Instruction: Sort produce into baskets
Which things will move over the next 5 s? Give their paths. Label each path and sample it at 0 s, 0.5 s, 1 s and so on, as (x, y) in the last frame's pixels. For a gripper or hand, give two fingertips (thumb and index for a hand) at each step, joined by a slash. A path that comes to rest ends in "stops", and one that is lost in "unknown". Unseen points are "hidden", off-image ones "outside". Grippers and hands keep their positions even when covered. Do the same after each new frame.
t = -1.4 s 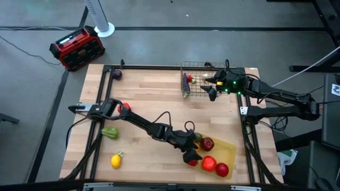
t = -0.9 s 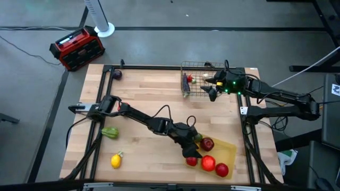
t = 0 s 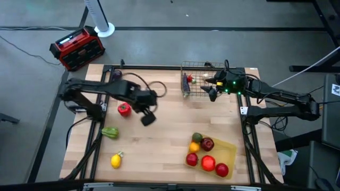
robot's left gripper: (146, 109)/(152, 120) (126, 97)/(135, 107) (121, 102)/(132, 108) (118, 104)/(129, 110) (118, 104)/(129, 110) (118, 105)/(129, 112) (120, 104)/(131, 110) (121, 102)/(132, 108) (118, 105)/(130, 110) (118, 106)/(130, 110) (122, 106)/(131, 109)

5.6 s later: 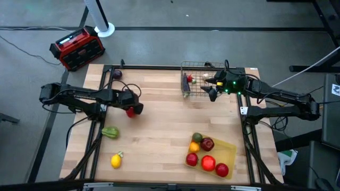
red bell pepper: (131, 111) (145, 104) (164, 92) (182, 82) (190, 79) (190, 81) (195, 83) (207, 85) (210, 86) stops
human hand: outside outside outside outside outside outside outside outside outside (126, 190)/(128, 186) (119, 188)/(121, 180)
robot's left gripper: (131, 105)/(139, 108) (143, 100)/(150, 101) (160, 87)/(166, 87) (181, 74)/(187, 76) (188, 74)/(194, 76) (188, 72)/(194, 77) (188, 71)/(195, 78) (184, 63)/(189, 70) (153, 68)/(163, 69) (127, 77)/(139, 76) (119, 78)/(130, 73)

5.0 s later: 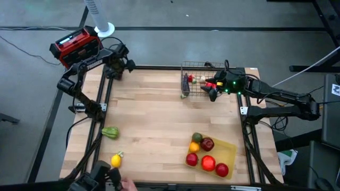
round dark purple vegetable: hidden hidden (117, 75) (117, 75) (117, 75) (117, 75) (117, 75) (117, 75) (121, 74) (129, 72) hidden
human hand: (119, 188)/(121, 180) (115, 181)/(118, 172) (117, 173)/(117, 168) (119, 178)/(121, 170) (120, 186)/(126, 181) outside outside outside outside outside outside
robot's left gripper: (119, 78)/(130, 73) (119, 82)/(126, 73) (118, 79)/(125, 70) (118, 66)/(129, 61) (122, 63)/(134, 63) (121, 62)/(128, 72) (116, 67)/(123, 76) (116, 72)/(122, 81) (116, 73)/(120, 80) (127, 70)/(131, 77) (163, 71)/(168, 78)

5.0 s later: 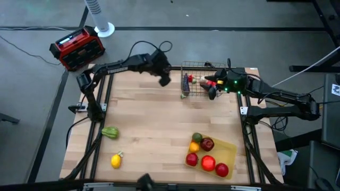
robot's left gripper: (163, 71)/(168, 78) (191, 77)/(195, 84) (195, 74)/(199, 82) (194, 72)/(199, 82) (184, 63)/(190, 74) (152, 90)/(158, 100) (124, 128)/(135, 137) (117, 147)/(129, 153) (116, 149)/(126, 153) (116, 152)/(125, 157) (117, 152)/(123, 156)
robot's right gripper: (201, 84)/(205, 78) (200, 98)/(200, 92) (200, 105)/(199, 98) (198, 110)/(198, 103) (197, 108)/(197, 101) stops

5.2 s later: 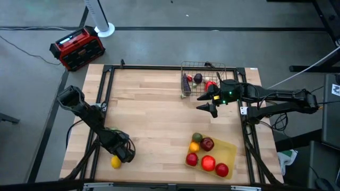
small green brussels sprout: hidden hidden hidden (174, 112) (183, 81) (188, 76) stops
robot's left gripper: (118, 153)/(123, 156) (122, 154)/(125, 155) (146, 151)/(148, 152) (178, 112)/(179, 114) (187, 77)/(188, 79) (191, 74)/(194, 79) (186, 70)/(190, 77) (178, 92)/(182, 98) (179, 97)/(183, 101) (181, 93)/(185, 98) (181, 92)/(185, 97)
robot's right gripper: (197, 107)/(197, 100) (197, 107)/(197, 100) (197, 107)/(197, 100) (200, 106)/(200, 98) (205, 97)/(206, 89) (206, 100)/(208, 92) stops

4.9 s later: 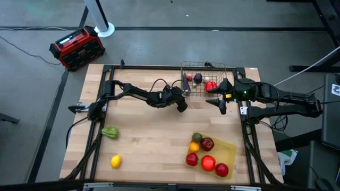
small green brussels sprout: (184, 96) (184, 96) (184, 96) (184, 96) hidden (187, 95) (189, 82) stops
robot's left gripper: (181, 92)/(185, 98) (181, 94)/(185, 100) (181, 95)/(185, 99) (183, 96)/(184, 98) (181, 101)/(182, 103) (188, 94)/(189, 96) (186, 77)/(189, 81) (177, 74)/(181, 80) (145, 100)/(149, 105) (130, 118)/(133, 123) (128, 122)/(131, 128)
robot's right gripper: (206, 100)/(208, 92) (206, 100)/(208, 92) (206, 100)/(208, 92) (206, 100)/(208, 92) (206, 100)/(208, 92) (206, 100)/(208, 92) (206, 100)/(208, 92) (215, 99)/(216, 90) (215, 106)/(215, 98) (215, 109)/(215, 101) (215, 110)/(215, 102)

